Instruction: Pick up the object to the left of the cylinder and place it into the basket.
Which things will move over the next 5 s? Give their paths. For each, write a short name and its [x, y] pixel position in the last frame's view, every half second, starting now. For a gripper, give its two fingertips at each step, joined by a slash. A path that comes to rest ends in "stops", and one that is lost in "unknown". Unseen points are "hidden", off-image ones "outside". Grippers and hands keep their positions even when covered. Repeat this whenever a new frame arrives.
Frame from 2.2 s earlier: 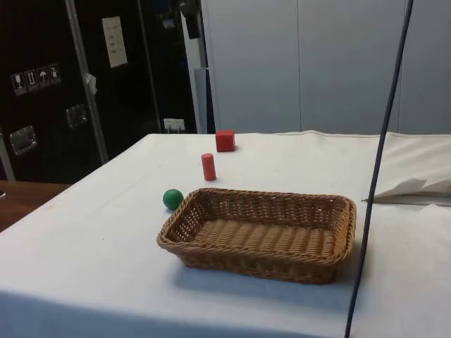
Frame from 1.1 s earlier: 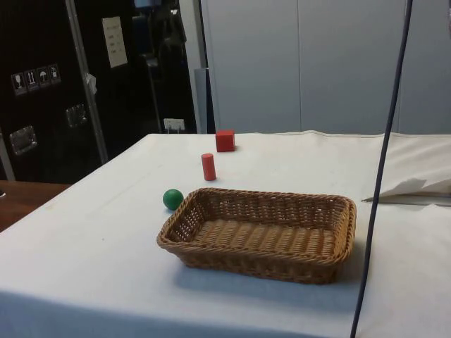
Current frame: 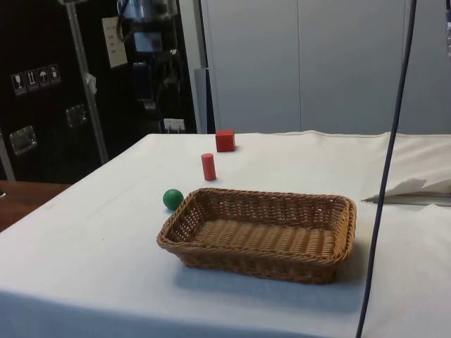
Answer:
green ball: [173, 199] [173, 199] [173, 199] [173, 199] [173, 199] [173, 199] [173, 199] [173, 200] [172, 192] [171, 182] [170, 170]
black two-finger gripper: [155, 120]/[176, 104] [155, 141]/[175, 124] [153, 159]/[173, 141] [154, 178]/[174, 159] [157, 194]/[177, 175] [160, 203]/[179, 185] [162, 209]/[180, 191] [166, 211]/[178, 197] [166, 203]/[176, 191] [165, 193]/[175, 181] [163, 180]/[173, 168]

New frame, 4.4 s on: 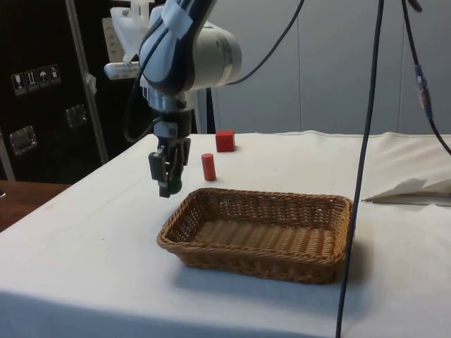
green ball: [171, 184] [170, 172] [168, 160] [167, 147] [174, 145] [184, 146] [200, 158] [220, 181] [237, 201] [245, 215] [249, 225]
black two-finger gripper: [165, 195]/[175, 183] [163, 183]/[174, 171] [162, 171]/[172, 159] [160, 158]/[171, 146] [166, 157]/[177, 144] [177, 158]/[187, 145] [194, 171]/[203, 157] [215, 194]/[222, 179] [234, 216]/[239, 199] [241, 229]/[246, 212] [243, 239]/[249, 221]

